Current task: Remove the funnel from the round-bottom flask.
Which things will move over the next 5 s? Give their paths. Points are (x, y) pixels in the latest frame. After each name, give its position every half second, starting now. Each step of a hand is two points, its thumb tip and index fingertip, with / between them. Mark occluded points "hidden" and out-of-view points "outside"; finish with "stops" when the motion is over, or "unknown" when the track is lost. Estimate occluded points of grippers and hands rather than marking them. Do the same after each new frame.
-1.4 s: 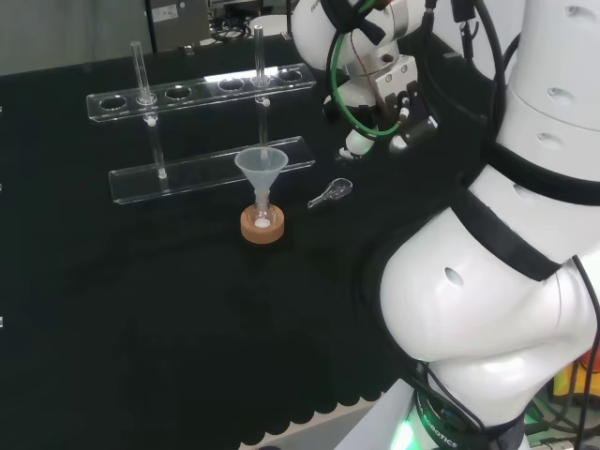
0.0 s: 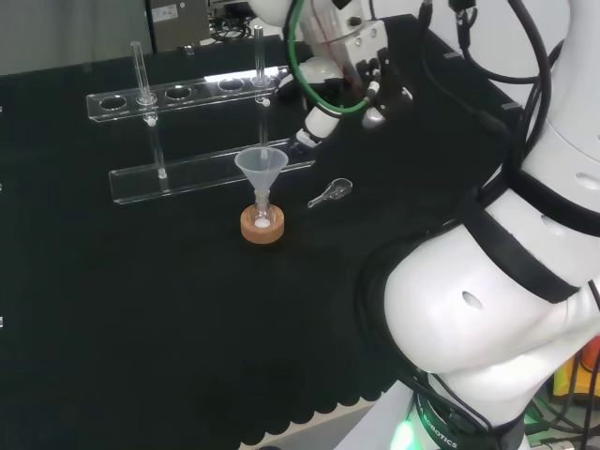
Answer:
translucent plastic funnel: (262, 170) (262, 170) (262, 170) (262, 170) (262, 170) (262, 170) (262, 170) (262, 170) (264, 166) (263, 154) (263, 142)
white and black robot hand: (293, 152)/(282, 97) (274, 161)/(256, 105) (261, 170)/(237, 116) (262, 179)/(236, 131) (267, 182)/(238, 142) (271, 185)/(239, 148) (270, 185)/(239, 151) (272, 185)/(241, 155) (273, 183)/(244, 152) (272, 174)/(244, 139) (274, 165)/(244, 126)

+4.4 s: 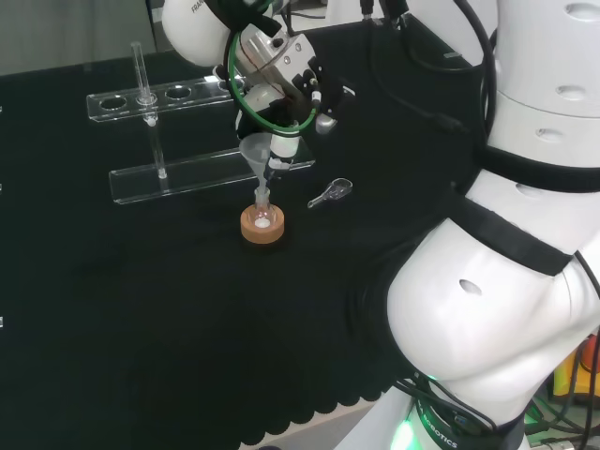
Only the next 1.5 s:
translucent plastic funnel: (263, 157) (262, 144) (264, 134) (264, 127)
white and black robot hand: (272, 176)/(244, 142) (274, 167)/(244, 128) (277, 155)/(245, 117) (279, 148)/(246, 110)

